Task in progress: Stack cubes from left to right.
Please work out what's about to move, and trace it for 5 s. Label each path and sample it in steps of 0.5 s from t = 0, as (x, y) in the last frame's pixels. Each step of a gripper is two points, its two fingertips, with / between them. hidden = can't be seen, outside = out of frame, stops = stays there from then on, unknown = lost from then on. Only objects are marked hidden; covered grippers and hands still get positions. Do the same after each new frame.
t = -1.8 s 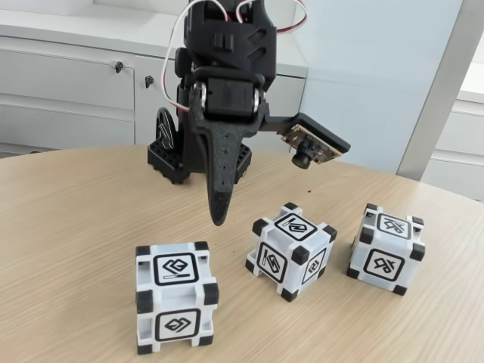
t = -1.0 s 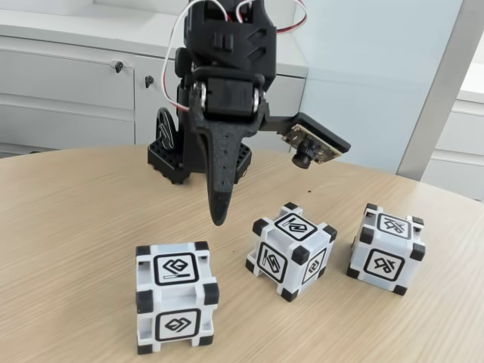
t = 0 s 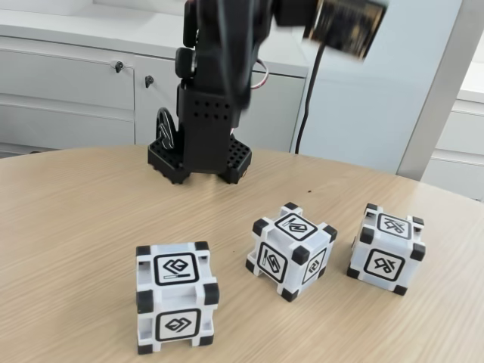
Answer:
white cube with looped cross symbols: (386, 249) (386, 249) (386, 249) (386, 249) (386, 249) (386, 249) (386, 249) (389, 251) (405, 209) (348, 131) (203, 139)
black robot gripper: (239, 110)/(240, 107) (341, 128)/(393, 114) (399, 155)/(482, 149) (384, 182)/(479, 201) (352, 175)/(449, 204) (347, 189)/(440, 222) (346, 220)/(433, 258) (350, 240)/(422, 275) (366, 209)/(442, 237) (313, 152)/(407, 168) (191, 164)/(245, 189)

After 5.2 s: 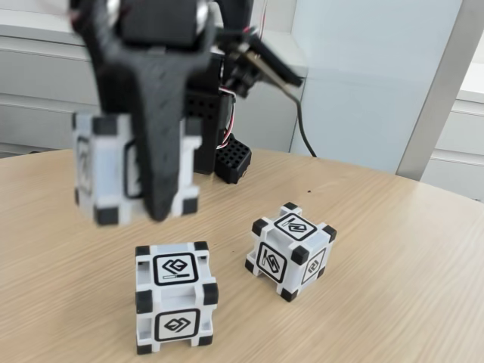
white cube with looped cross symbols: (135, 166) (139, 198) (145, 224) (163, 226) (174, 228) (178, 229) (178, 229) (178, 229) (181, 232) stops
black robot gripper: (138, 186)/(159, 220) (140, 215)/(163, 254) (145, 239)/(170, 280) (157, 239)/(189, 279) (162, 241)/(212, 288) (163, 227)/(223, 276) (163, 220)/(223, 267) (163, 219)/(223, 266) (161, 216)/(218, 265) (159, 203)/(216, 252) (157, 184)/(218, 232)

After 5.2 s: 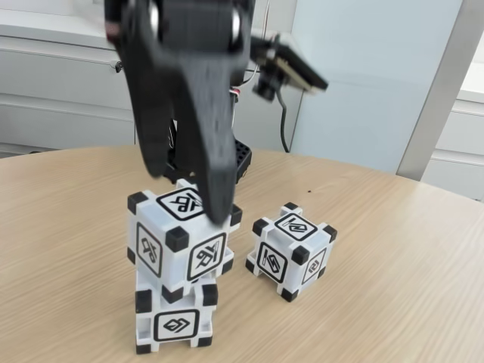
white cube with S-shaped symbols: (291, 250) (291, 250) (291, 250) (291, 250) (291, 250) (291, 250) (293, 251) (294, 253) (291, 251) (285, 242) (289, 224)
black robot gripper: (157, 176)/(219, 224) (217, 164)/(293, 199) (277, 152)/(368, 173) (307, 150)/(408, 166) (293, 163)/(398, 188) (293, 203)/(387, 234) (276, 207)/(360, 242) (269, 215)/(348, 251) (269, 234)/(340, 272) (262, 247)/(317, 287) (268, 228)/(321, 265)

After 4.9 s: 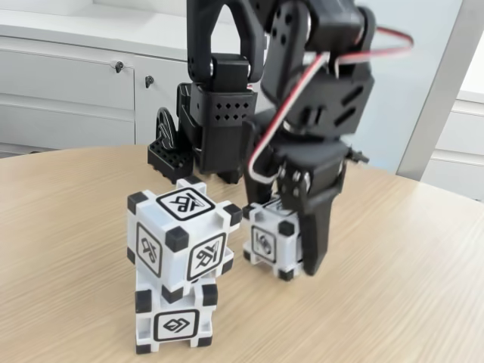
white cube with S-shaped symbols: (283, 234) (318, 163) (331, 48) (235, 120) (213, 117) (186, 135) (186, 146) (186, 149) (187, 160) (188, 166) (188, 166)
black robot gripper: (262, 237)/(311, 275) (295, 169)/(365, 198) (306, 71)/(392, 80) (218, 157)/(264, 180) (203, 154)/(232, 181) (184, 167)/(191, 194) (184, 177)/(191, 206) (184, 179)/(191, 209) (184, 180)/(199, 214) (204, 135)/(230, 174) (239, 60)/(273, 101)

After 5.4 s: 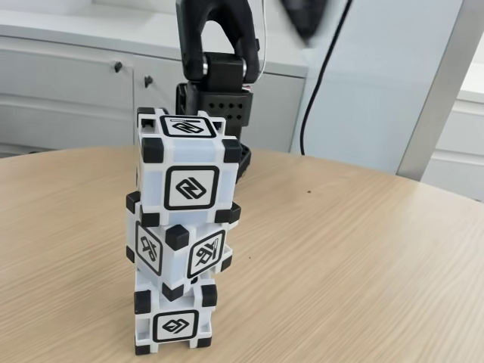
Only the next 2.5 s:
black robot gripper: (266, 0)/(308, 43) outside outside (358, 165)/(368, 165) (300, 223)/(306, 222) (289, 223)/(295, 222)

